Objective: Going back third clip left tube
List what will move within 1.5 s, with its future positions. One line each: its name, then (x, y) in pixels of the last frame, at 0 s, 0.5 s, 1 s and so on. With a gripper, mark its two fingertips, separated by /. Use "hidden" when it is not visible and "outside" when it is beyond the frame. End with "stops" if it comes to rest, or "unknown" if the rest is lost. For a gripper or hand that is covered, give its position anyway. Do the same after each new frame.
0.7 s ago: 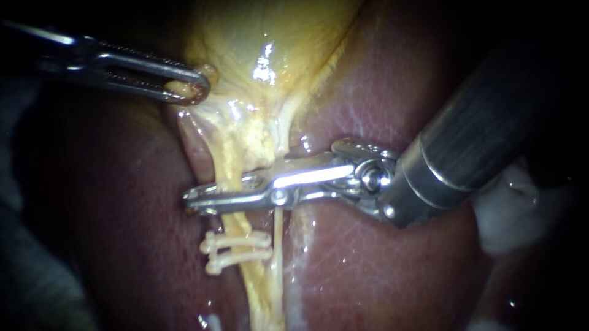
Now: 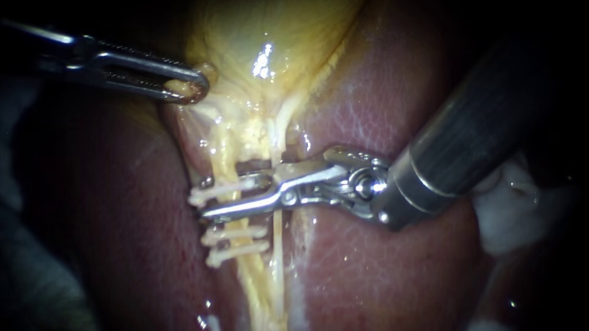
white surgical clip: (222, 191) (220, 191) (228, 195) (235, 200)
left gripper: (207, 82)/(201, 97) (204, 82)/(198, 97) (219, 88)/(212, 102) (234, 94)/(226, 108)
right gripper: (197, 185)/(202, 215) (247, 180)/(248, 223) (292, 168)/(294, 219) (338, 156)/(339, 214)

